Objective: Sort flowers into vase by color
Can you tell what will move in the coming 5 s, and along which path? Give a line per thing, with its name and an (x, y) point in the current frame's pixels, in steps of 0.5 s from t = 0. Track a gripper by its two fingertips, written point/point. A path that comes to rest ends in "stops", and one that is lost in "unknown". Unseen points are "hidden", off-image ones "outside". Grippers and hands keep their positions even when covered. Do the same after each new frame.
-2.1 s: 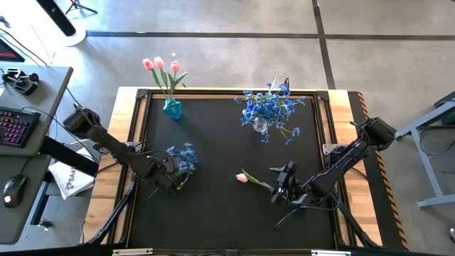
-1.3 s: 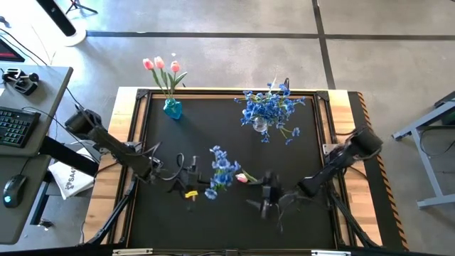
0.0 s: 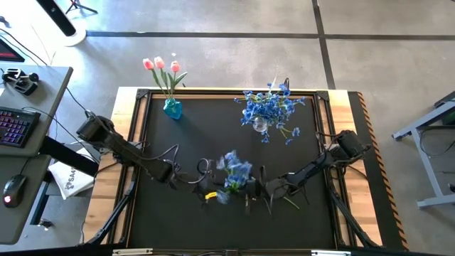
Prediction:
blue flower sprig: (235, 176) (275, 162) (285, 129) (284, 111) (274, 105) (268, 103) (267, 106) (269, 106) (272, 106) stops
left gripper: (228, 176)/(230, 187) (212, 177)/(213, 181) (212, 177)/(213, 180) (213, 177)/(213, 180) (213, 177)/(213, 179) (213, 176)/(213, 179) (213, 176)/(213, 179) (213, 175)/(213, 178) (213, 175)/(213, 178) (213, 172)/(214, 177) (214, 169)/(215, 177)
right gripper: (235, 186)/(235, 189) (273, 174)/(272, 176) (280, 138)/(278, 141) (278, 122)/(276, 124) (271, 119)/(270, 121) (267, 117)/(265, 119) (267, 117)/(265, 122) (269, 117)/(267, 129) (271, 122)/(270, 137) (268, 146)/(267, 159) (264, 171)/(264, 181)

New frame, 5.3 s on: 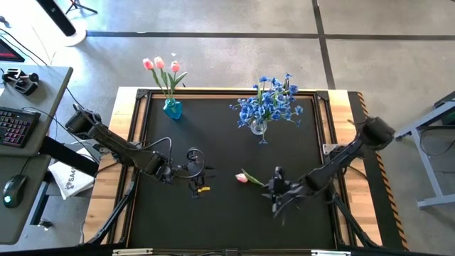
pink tulip: (264, 187) (264, 187) (258, 188) (257, 189) (261, 195) (258, 199) (254, 196) (253, 196) (243, 193) (192, 141) (150, 105)
left gripper: (215, 168)/(215, 176) (215, 168)/(216, 176) (214, 170)/(215, 179) (214, 172)/(215, 181) (219, 180)/(218, 189) (232, 188)/(229, 200) (243, 186)/(240, 199) (250, 188)/(248, 197) (243, 186)/(244, 189) (188, 142)/(190, 144) (154, 110)/(156, 111)
right gripper: (262, 186)/(262, 195) (267, 186)/(266, 191) (260, 187)/(259, 190) (259, 188)/(259, 190) (264, 191)/(264, 193) (262, 193)/(263, 195) (257, 191)/(257, 193) (256, 191)/(256, 193) (262, 181)/(259, 194) (270, 178)/(264, 194) (269, 178)/(264, 194)

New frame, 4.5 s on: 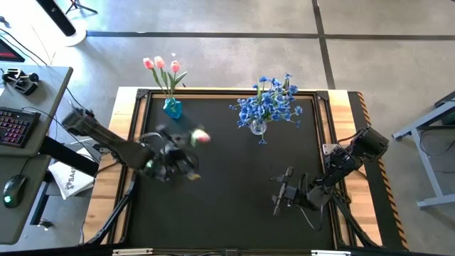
pink tulip: (192, 141) (150, 105) (154, 99) (157, 96) (161, 94) (165, 93) (168, 94) (172, 93) (177, 89) stops
left gripper: (188, 142)/(190, 144) (154, 110)/(156, 111) (157, 105)/(159, 107) (160, 102)/(163, 104) (164, 101)/(166, 103) (167, 100)/(169, 101) (166, 98)/(169, 102) (163, 101)/(167, 109) (170, 121)/(174, 130) (179, 138)/(181, 146) (163, 126)/(164, 134)
right gripper: (270, 178)/(264, 194) (269, 178)/(264, 194) (265, 178)/(259, 191) (262, 177)/(256, 190) (262, 177)/(256, 190) (262, 177)/(256, 190) (261, 177)/(256, 190) (262, 178)/(259, 189) (266, 178)/(266, 188) (269, 167)/(269, 173) (275, 154)/(276, 159)

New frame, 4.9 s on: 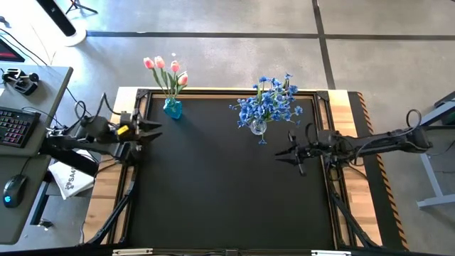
left gripper: (162, 124)/(163, 133) (169, 131)/(169, 140) (175, 137)/(175, 145) (177, 140)/(177, 148) stops
right gripper: (274, 154)/(275, 159) (278, 154)/(279, 159) (282, 154)/(283, 159) (287, 154)/(289, 159) stops

